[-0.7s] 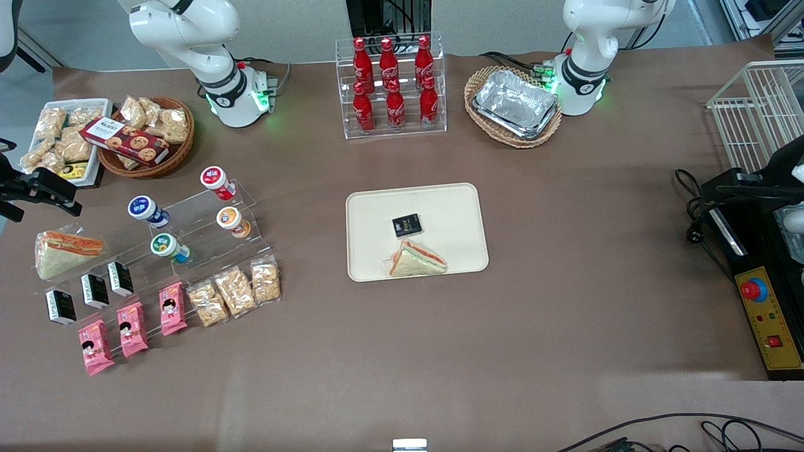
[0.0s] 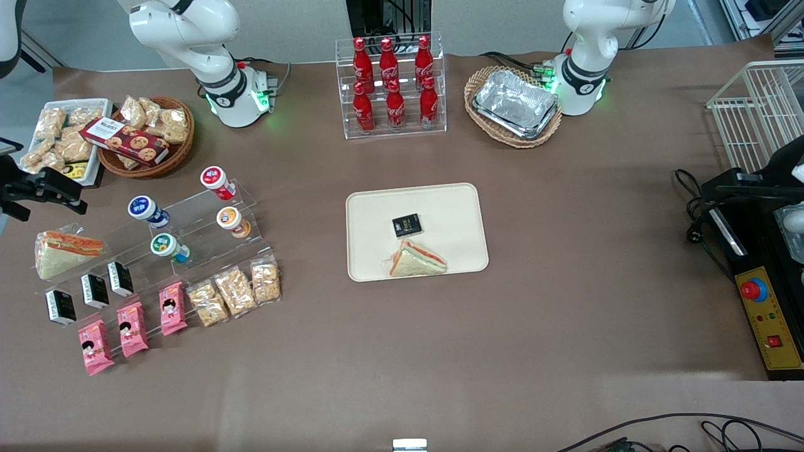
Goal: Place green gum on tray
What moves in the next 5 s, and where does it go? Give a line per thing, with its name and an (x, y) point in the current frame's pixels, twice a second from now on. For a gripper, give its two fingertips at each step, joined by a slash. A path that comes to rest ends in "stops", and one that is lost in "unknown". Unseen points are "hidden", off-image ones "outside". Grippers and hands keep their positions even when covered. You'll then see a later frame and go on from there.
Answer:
green gum bottle: (170, 247) (170, 247) (170, 247) (170, 247) (170, 247) (170, 247) (173, 248) (152, 256) (208, 238) (281, 215) (354, 192)
black robot gripper: (82, 190)/(85, 211) (93, 188)/(98, 207) (107, 188)/(113, 205) (157, 212)/(161, 229) (181, 226)/(174, 242) (185, 233)/(171, 253) (184, 238)/(170, 256) (162, 242)/(148, 260) (218, 226)/(202, 241) (291, 206)/(274, 218) (364, 186)/(346, 194)

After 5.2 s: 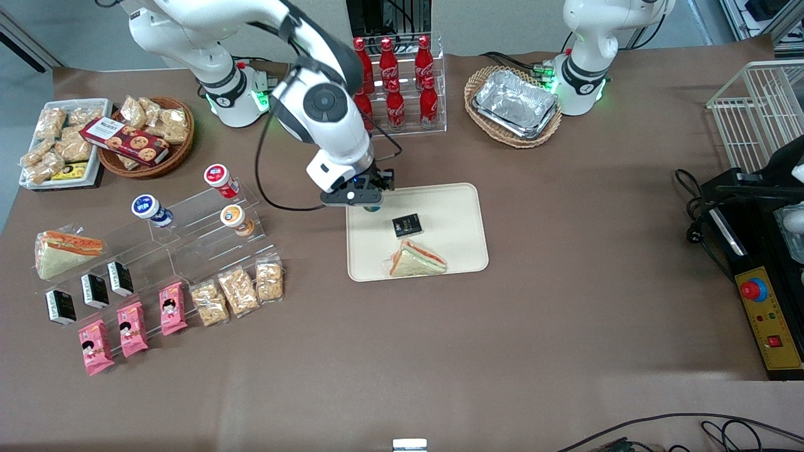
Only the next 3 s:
black robot gripper: (382, 197)/(363, 203) (384, 204)/(366, 210) (384, 207)/(366, 213) (385, 207)/(365, 214) (374, 204)/(349, 213) (329, 188)/(301, 196) (305, 180)/(276, 187)

